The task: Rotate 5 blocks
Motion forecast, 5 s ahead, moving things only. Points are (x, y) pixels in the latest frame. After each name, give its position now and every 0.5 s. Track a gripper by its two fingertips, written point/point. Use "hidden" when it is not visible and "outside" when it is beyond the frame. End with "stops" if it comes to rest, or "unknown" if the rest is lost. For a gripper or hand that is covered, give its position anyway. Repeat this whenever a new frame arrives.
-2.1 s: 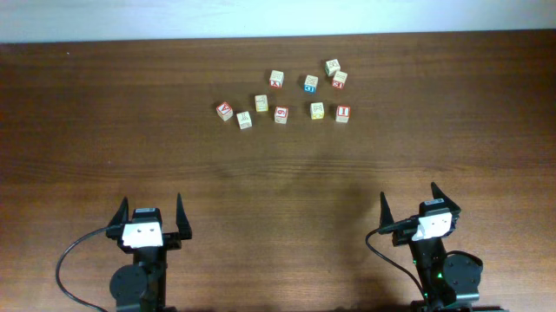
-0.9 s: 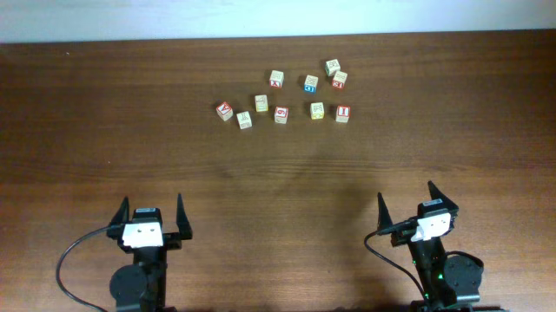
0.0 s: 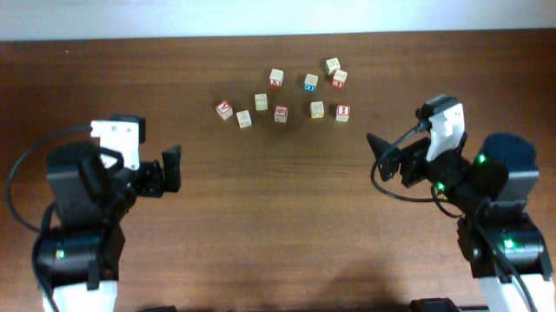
red I block: (342, 114) (342, 114) (342, 114) (343, 119) (344, 156) (344, 172) stops
yellow-edged picture block: (317, 110) (317, 110) (317, 110) (317, 110) (317, 110) (317, 110) hidden hidden (327, 175) stops
red 6 block: (281, 114) (281, 114) (281, 114) (281, 114) (281, 114) (281, 114) (281, 114) (281, 114) (281, 114) (281, 116) (288, 137)
robot's left gripper: (128, 147)/(181, 153) (130, 73)/(177, 79) (143, 89)/(185, 93) stops
robot's right gripper: (370, 137)/(414, 113) (349, 85)/(384, 74) (334, 99)/(357, 101) (337, 113)/(348, 114) (346, 138)/(353, 139) (330, 154)/(351, 152) (309, 108)/(323, 106) (314, 160)/(322, 159) (318, 169)/(332, 167) (275, 101)/(292, 102) (281, 118)/(292, 118)

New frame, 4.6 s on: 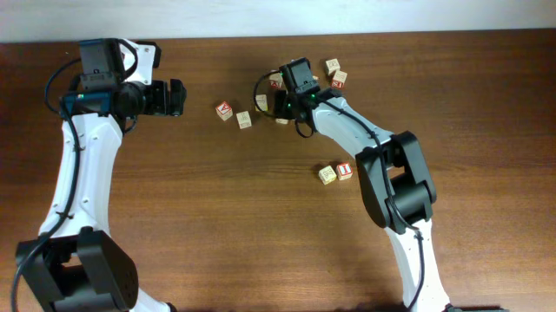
red 6 block: (281, 116) (289, 140) (297, 165) (302, 180) stops
yellow-faced block: (261, 103) (261, 103) (261, 103) (261, 103) (261, 103) hidden (284, 174) (282, 175) (282, 177) (283, 180) (285, 184)
robot's right gripper: (275, 104)/(292, 105) (283, 121)/(295, 121) (294, 140)/(302, 139) (294, 178)/(308, 176) (255, 101)/(277, 95) (274, 117)/(281, 115) (277, 178)/(284, 177) (278, 186)/(288, 183) (276, 179)/(288, 177) (272, 155)/(276, 154) (286, 163)/(293, 161)

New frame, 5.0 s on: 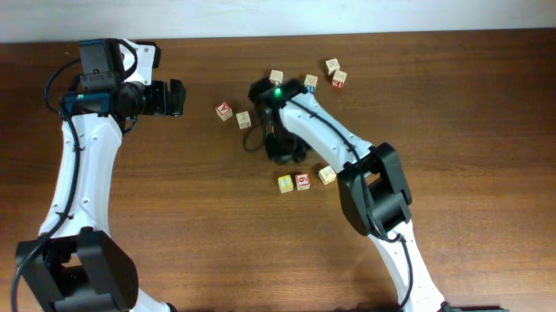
red I block: hidden hidden hidden hidden (344, 171) hidden hidden (344, 171) hidden hidden (363, 168)
yellow-edged picture block: (327, 175) (327, 175) (327, 175) hidden hidden (327, 175) hidden hidden hidden hidden (350, 169)
red 6 block: (302, 181) (302, 181) (302, 181) (302, 181) (302, 181) (302, 181) hidden hidden (320, 178) (335, 172) (338, 171)
yellow-faced block: (285, 184) (285, 184) (285, 184) (287, 184) (287, 184) (287, 184) (287, 184) (292, 183) (307, 180) (322, 173) (325, 172)
plain cream picture block: (244, 120) (254, 127) (264, 143) (270, 186) (271, 187) (271, 187) (273, 187) (279, 186) (295, 182) (309, 174) (312, 172)
robot's right gripper: (286, 163)/(293, 161) (240, 115)/(256, 109) (256, 153)/(264, 151) (260, 187)/(275, 182) (246, 164)/(264, 154) (262, 169)/(275, 163) (250, 194)/(252, 194) (268, 191)/(268, 191) (284, 187)/(285, 186) (300, 172)/(300, 172) (342, 149)/(342, 149)

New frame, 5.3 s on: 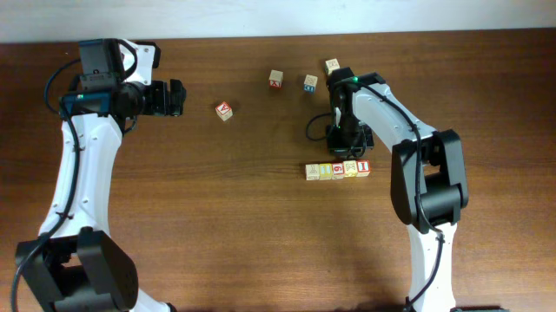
red I block: (363, 168) (363, 168) (363, 168) (363, 168) (363, 168) (364, 169) (364, 169) (362, 171) (354, 168) (348, 168) (344, 171)
yellow-edged picture block: (350, 169) (350, 169) (350, 169) (350, 169) (350, 169) (351, 170) (352, 170) (349, 171) (340, 169) (334, 169) (331, 171)
red 6 block: (338, 171) (338, 171) (338, 171) (338, 171) (338, 171) (339, 171) (339, 171) (336, 171) (327, 170) (321, 170) (318, 171)
yellow-faced block: (325, 172) (325, 172) (325, 172) (325, 172) (325, 172) (326, 172) (327, 172) (323, 172) (315, 171) (309, 171) (305, 171)
plain cream picture block: (312, 172) (312, 172) (312, 172) (312, 172) (312, 172) (313, 172) (314, 172) (311, 171) (303, 171) (297, 171) (293, 171)
robot's left gripper: (143, 88)/(185, 93) (143, 88)/(185, 93) (143, 88)/(185, 93) (168, 90)/(206, 93) (293, 150)/(293, 150) (305, 171)/(305, 171) (305, 172)/(305, 172) (303, 171)/(303, 171) (298, 169)/(298, 169) (294, 171)/(294, 171) (292, 171)/(292, 171)
robot's right gripper: (344, 157)/(344, 157) (357, 143)/(358, 143) (361, 158)/(361, 158) (418, 124)/(448, 129) (389, 160)/(389, 160) (383, 164)/(383, 164) (372, 166)/(372, 166) (369, 170)/(369, 170) (364, 166)/(364, 166) (358, 162)/(358, 162) (357, 171)/(357, 171)

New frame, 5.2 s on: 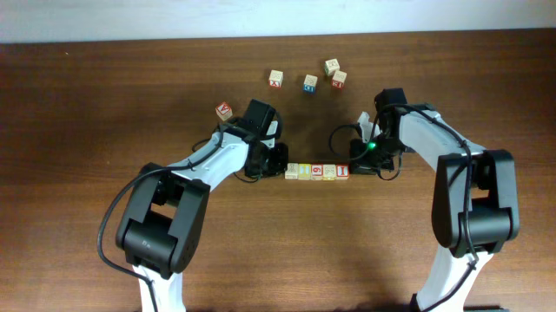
red I block: (342, 172) (340, 172) (342, 172) (342, 172) (349, 171) (361, 168) (361, 168) hidden (356, 169) (343, 172) (344, 173)
robot's right gripper: (349, 171)/(349, 171) (356, 171)/(356, 171) (361, 169)/(361, 169) (350, 171)/(350, 171) (349, 169)/(349, 169) (340, 159)/(340, 159) (341, 170)/(342, 170) (351, 162)/(351, 162) (363, 163)/(363, 163) (350, 174)/(350, 174) (341, 159)/(341, 159)

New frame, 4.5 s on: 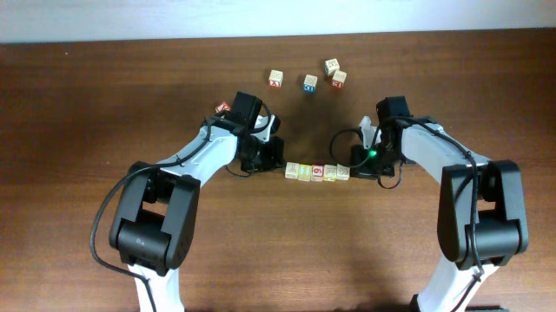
red I block: (343, 172) (344, 173) (344, 174) (343, 174) (343, 174) (338, 175) (333, 175) (327, 176) hidden hidden hidden
yellow-edged picture block: (330, 172) (331, 173) (331, 173) (330, 173) (330, 173) (325, 175) (319, 178) (313, 180) (312, 181) hidden hidden
red 6 block: (317, 172) (318, 173) (318, 173) (318, 173) (318, 173) (312, 178) (304, 184) (296, 191) (296, 191) hidden hidden
yellow-faced block: (304, 172) (305, 172) (305, 172) (305, 172) (305, 172) (299, 182) (292, 194) (285, 205) (285, 205) hidden hidden
plain cream picture block: (292, 171) (293, 171) (293, 171) (293, 171) (293, 171) (289, 173) (284, 176) (279, 179) (279, 179) hidden hidden
robot's left gripper: (284, 165)/(284, 165) (285, 165)/(285, 165) (285, 164)/(285, 164) (285, 164)/(285, 164) (285, 164)/(285, 164) (285, 164)/(285, 164) (282, 163)/(282, 163) (285, 165)/(285, 165) (265, 144)/(265, 144) (176, 125)/(210, 117) (176, 125)/(210, 117)
robot's right gripper: (350, 174)/(350, 174) (341, 159)/(341, 159) (365, 162)/(365, 162) (351, 173)/(351, 173) (352, 176)/(353, 176) (350, 177)/(350, 177) (348, 177)/(348, 177) (335, 173)/(336, 173) (342, 159)/(343, 159) (274, 219)/(277, 219) (283, 199)/(285, 199)

